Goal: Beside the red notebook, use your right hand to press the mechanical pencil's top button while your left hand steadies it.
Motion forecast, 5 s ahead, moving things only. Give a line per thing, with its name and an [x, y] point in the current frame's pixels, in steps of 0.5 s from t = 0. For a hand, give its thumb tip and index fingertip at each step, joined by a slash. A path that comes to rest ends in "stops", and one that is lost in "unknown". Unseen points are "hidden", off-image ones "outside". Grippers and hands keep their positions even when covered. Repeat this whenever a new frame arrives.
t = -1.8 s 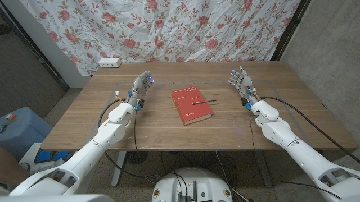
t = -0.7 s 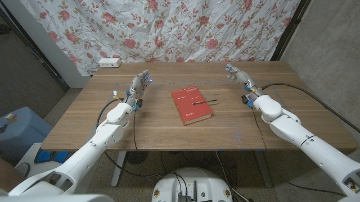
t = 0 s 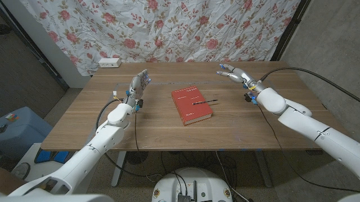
left robot hand: [146, 70]/[147, 76] [146, 70]/[147, 76] [146, 70]/[148, 77] [146, 71]/[148, 78] [146, 73]/[147, 79] [146, 73]/[148, 80] [146, 75]/[148, 81] [146, 76]/[148, 82] stops
right robot hand: [217, 72]/[220, 65] [215, 78]/[218, 67] [217, 85]/[214, 72] [217, 89]/[213, 77] [217, 93]/[212, 81] [215, 97]/[212, 86] [213, 101]/[211, 90] [213, 103]/[210, 93] [212, 105]/[209, 96] stops

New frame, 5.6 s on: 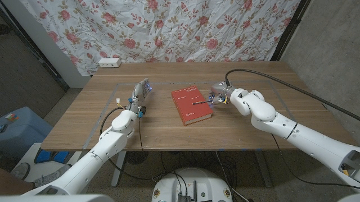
black mechanical pencil: [205, 102] [205, 102] [205, 102] [205, 102] [206, 102] [206, 103] [206, 102] [206, 100] [206, 97] [208, 93] [209, 89]
left robot hand: [147, 79]/[148, 85] [147, 78]/[148, 84] [147, 78]/[148, 84] [147, 77]/[148, 84] [146, 77]/[148, 84] [147, 78]/[148, 84] [147, 77]/[149, 83] [148, 74]/[149, 80] [149, 71]/[150, 77] [154, 67]/[155, 74] [160, 63]/[159, 70]
right robot hand: [212, 103]/[210, 99] [212, 103]/[210, 99] [212, 102]/[210, 99] [213, 102]/[211, 99] [213, 102]/[211, 99] [214, 101]/[212, 99] [214, 100]/[212, 98] [214, 98]/[212, 96] [214, 96]/[213, 94] [215, 93]/[214, 91] [215, 90]/[215, 88]

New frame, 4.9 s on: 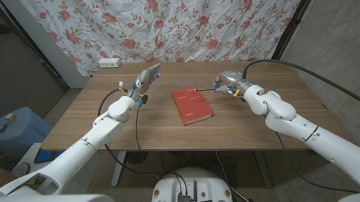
black mechanical pencil: [209, 89] [209, 87] [210, 84] [210, 82] [210, 80] [210, 79] [211, 78] stops
left robot hand: [159, 64]/[159, 70] [166, 63]/[164, 68] [171, 63]/[169, 67] [176, 63]/[174, 67] [181, 67]/[183, 64] [185, 69]/[187, 63] [189, 70]/[191, 64] [192, 70]/[195, 64] [195, 70]/[197, 64] stops
right robot hand: [215, 90]/[214, 88] [216, 88]/[216, 86] [218, 86]/[217, 84] [218, 84]/[217, 83] [218, 84]/[217, 82] [218, 83]/[217, 81] [218, 82]/[217, 80] stops

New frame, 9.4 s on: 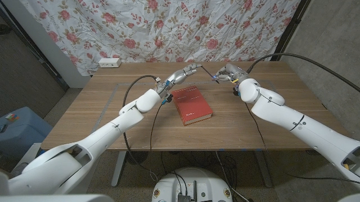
robot's left hand: [201, 70] [199, 70] [198, 69] [198, 69] [198, 70] [200, 71] [201, 73] [201, 74] [198, 72] [196, 69] [194, 66]

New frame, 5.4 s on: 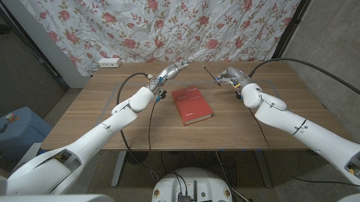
black mechanical pencil: [212, 76] [212, 76] [212, 77] [210, 79] [207, 82] [205, 86] [204, 89] [203, 92] [203, 95] [202, 97] [202, 99]
left robot hand: [188, 65]/[193, 61] [185, 63]/[189, 58] [181, 61]/[184, 57] [175, 62]/[178, 57] [168, 62]/[172, 57] [162, 64]/[164, 59] [157, 67]/[160, 61] [153, 71]/[156, 65] [151, 74]/[154, 68] [150, 77]/[152, 71] [148, 80]/[151, 74]
right robot hand: [218, 81]/[217, 80] [218, 81]/[217, 79] [218, 81]/[217, 79] [216, 82]/[215, 81] [214, 84]/[213, 82] [211, 86]/[211, 85] [210, 90]/[209, 88] [209, 93]/[208, 90] [208, 94]/[208, 92] [208, 96]/[207, 93] [207, 97]/[206, 95]

